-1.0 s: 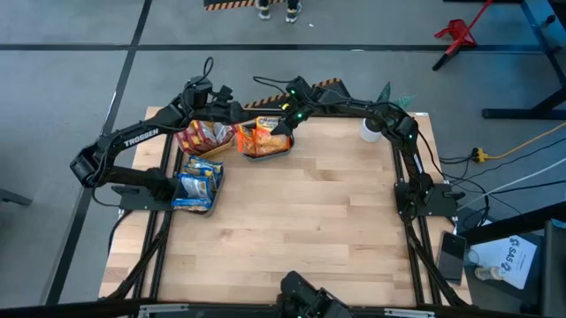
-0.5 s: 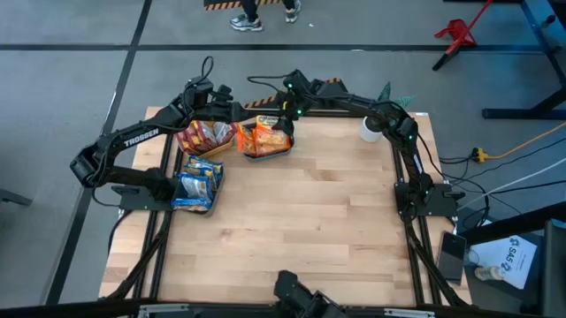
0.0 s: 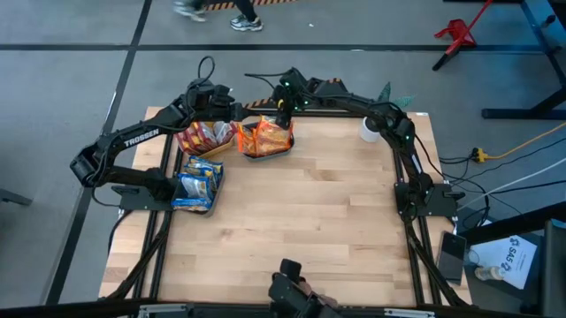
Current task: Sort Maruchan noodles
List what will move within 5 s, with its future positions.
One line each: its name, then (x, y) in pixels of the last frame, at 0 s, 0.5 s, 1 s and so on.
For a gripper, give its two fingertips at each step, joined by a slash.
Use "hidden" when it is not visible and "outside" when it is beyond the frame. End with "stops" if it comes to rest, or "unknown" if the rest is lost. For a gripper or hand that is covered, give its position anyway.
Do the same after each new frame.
robot's left gripper: (249, 111)/(255, 111) (247, 112)/(253, 112) (247, 113)/(253, 113) (246, 113)/(253, 114) (249, 116)/(252, 117) (234, 99)/(233, 104) (204, 85)/(204, 96) (211, 97)/(212, 107) (222, 132)/(219, 142) (229, 154)/(227, 163) (223, 154)/(221, 162)
robot's right gripper: (274, 115)/(277, 107) (269, 119)/(270, 116) (265, 132)/(265, 130) (263, 127)/(263, 125) (283, 101)/(283, 100) (329, 82)/(329, 80) (425, 71)/(426, 69) (377, 114)/(377, 113) (373, 130)/(373, 128) (363, 151)/(363, 150) (367, 162)/(366, 161)

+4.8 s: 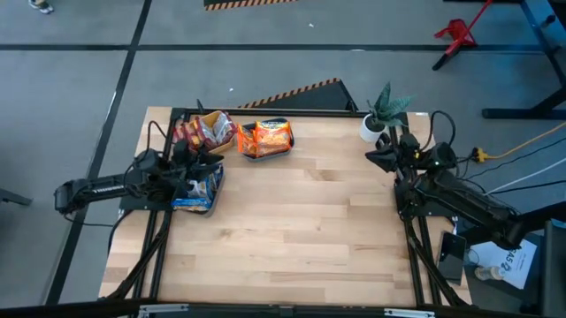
robot's left gripper: (224, 158)/(220, 166) (224, 154)/(223, 163) (225, 160)/(225, 170) (228, 167)/(226, 177) stops
robot's right gripper: (365, 156)/(365, 155) (364, 165)/(363, 164) (361, 168)/(360, 167) stops

